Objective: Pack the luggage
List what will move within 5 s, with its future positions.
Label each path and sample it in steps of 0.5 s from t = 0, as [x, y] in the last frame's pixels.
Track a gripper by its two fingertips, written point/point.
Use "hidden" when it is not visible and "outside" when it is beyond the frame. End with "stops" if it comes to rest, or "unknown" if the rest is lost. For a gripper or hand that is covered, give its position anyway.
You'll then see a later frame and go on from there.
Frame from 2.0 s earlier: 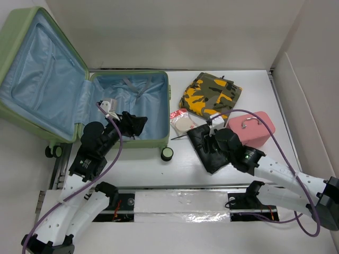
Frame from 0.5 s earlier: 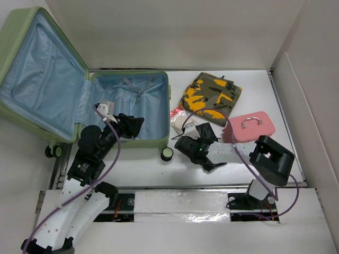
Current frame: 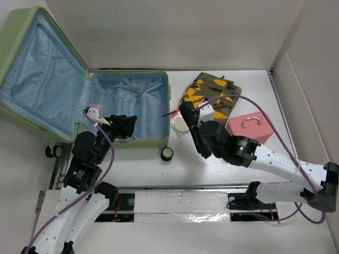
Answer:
black pouch: [195, 130] [133, 110] [132, 115] stops
clear packet with red top: [182, 122] [182, 122] [181, 121] [181, 118] [177, 104] [140, 101] [104, 124] stops
robot's left gripper: [126, 115]/[136, 115] [108, 115]/[119, 114] [110, 115]/[120, 114] [111, 115]/[122, 114] [111, 115]/[122, 114] [116, 114]/[124, 113] [159, 104]/[160, 104] [205, 107]/[213, 105] [197, 117]/[212, 110] [195, 118]/[208, 110] [198, 112]/[204, 108]
robot's right gripper: [195, 128]/[196, 128] [136, 104]/[148, 96] [186, 119]/[198, 116] [188, 124]/[190, 124] [197, 113]/[197, 113] [149, 100]/[159, 95] [213, 98]/[213, 98] [232, 100]/[244, 100] [230, 104]/[245, 103] stops

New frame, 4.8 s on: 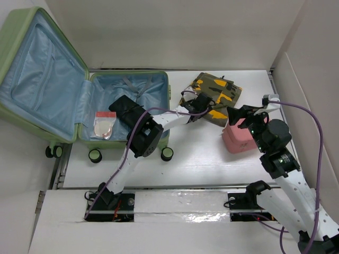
folded camouflage garment: [211, 98] [213, 94] [207, 93] [174, 96] [140, 104] [130, 110] stops
pink case with metal handle: [248, 132] [248, 132] [248, 132] [248, 132] [248, 132] [248, 132] [248, 132] [243, 123] [242, 119] [244, 117] [244, 116]
robot's left gripper: [197, 115]/[207, 108] [198, 106]/[199, 105] [196, 80]/[198, 80] [151, 92]/[152, 92] [106, 103]/[108, 102] [101, 98]/[110, 92] [137, 100]/[142, 99] [133, 103]/[140, 104] stops
robot's right gripper: [228, 106]/[242, 105] [229, 106]/[242, 105] [228, 107]/[241, 105] [226, 107]/[240, 105] [226, 107]/[240, 105] [240, 107]/[244, 108] [245, 115]/[254, 119] [242, 110]/[243, 110] [232, 117]/[238, 118] [238, 112]/[243, 113] [240, 106]/[248, 107]

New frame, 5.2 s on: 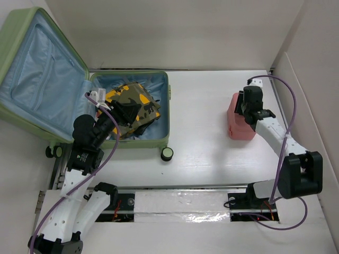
pink case with metal handle: [243, 116] [243, 116] [225, 117] [187, 113] [156, 116] [147, 119] [146, 120] [146, 119] [153, 102] [148, 96] [142, 97]
robot's left gripper: [133, 103]/[140, 104] [133, 103]/[140, 104] [132, 103]/[139, 104] [128, 102]/[135, 102] [121, 101]/[129, 101] [120, 103]/[132, 101] [119, 118]/[132, 111] [129, 122]/[135, 116] [149, 88]/[150, 87] [148, 80]/[149, 79] [134, 86]/[135, 85]
robot's right gripper: [240, 106]/[247, 107] [241, 106]/[242, 106] [226, 104]/[226, 104] [180, 80]/[180, 80] [142, 51]/[142, 51] [153, 99]/[160, 94] [169, 96]/[178, 92] [178, 99]/[187, 94] [188, 95]/[197, 91] [191, 95]/[199, 91] [188, 97]/[196, 93]

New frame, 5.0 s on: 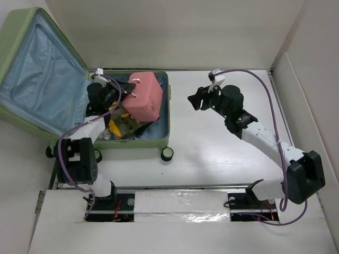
pink case with metal handle: [142, 97] [132, 98] [129, 98] [129, 98] [129, 98] [129, 98] [129, 98] [129, 98] hidden hidden hidden
green hard-shell suitcase: [81, 88] [81, 88] [81, 88] [80, 88] [80, 89] [80, 89] [80, 89] [83, 87] [106, 94] [130, 103] [132, 104]
robot's left gripper: [134, 86]/[134, 85] [105, 106]/[114, 97] [64, 100]/[65, 99] [44, 131]/[53, 117] [39, 132]/[46, 120] [37, 146]/[44, 133] [35, 131]/[40, 123] [44, 120]/[45, 118] [105, 111]/[108, 111] [129, 118]/[141, 120] [118, 106]/[121, 105]
robot's right gripper: [188, 97]/[196, 93] [182, 102]/[189, 98] [186, 100]/[186, 100] [188, 102]/[192, 99] [186, 104]/[190, 101] [186, 106]/[190, 103] [188, 104]/[193, 102] [192, 103]/[197, 101] [193, 104]/[198, 102] [203, 101]/[208, 100] [205, 100]/[205, 100]

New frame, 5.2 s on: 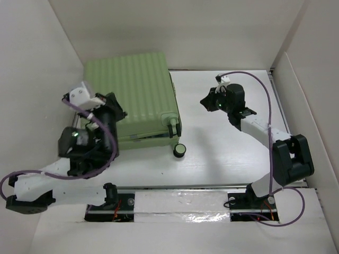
green hard-shell suitcase: [131, 104] [131, 104] [132, 104] [134, 104] [151, 103] [163, 101] [169, 102] [173, 102] [173, 102] [172, 103] [173, 106]
robot's left gripper: [114, 92]/[116, 91] [92, 76]/[95, 74] [73, 101]/[74, 99] [78, 117]/[79, 114] [110, 122]/[111, 120] [127, 129]/[129, 128] [147, 142]/[152, 140] [123, 79]/[125, 77] [107, 69]/[110, 67] [128, 84]/[130, 82] [123, 115]/[125, 113]
robot's right gripper: [201, 101]/[201, 101] [202, 100]/[202, 100] [200, 101]/[200, 101] [201, 101]/[201, 101] [204, 104]/[206, 104] [205, 96]/[206, 96] [230, 78]/[244, 81] [219, 101]/[219, 101] [217, 122]/[217, 122] [213, 116]/[213, 116] [215, 98]/[215, 98]

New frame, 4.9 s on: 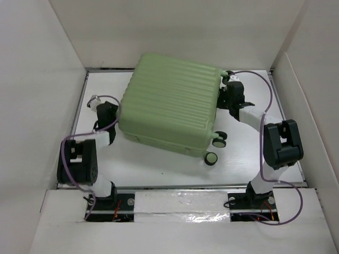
robot's left gripper: [122, 109]/[124, 107] [132, 134]/[135, 133] [134, 137]/[136, 135] [137, 133]/[140, 132] [116, 116]/[122, 110] [104, 67]/[109, 60] [129, 77]/[134, 73] [124, 94]/[127, 90] [113, 82]/[117, 74] [151, 109]/[152, 109] [155, 142]/[157, 142]
robot's right gripper: [216, 101]/[216, 101] [196, 77]/[198, 76] [191, 55]/[204, 50] [234, 110]/[234, 110] [231, 118]/[231, 118] [229, 124]/[229, 124] [221, 124]/[221, 124] [217, 110]/[217, 110] [220, 116]/[220, 116] [217, 134]/[217, 134] [206, 143]/[209, 141]

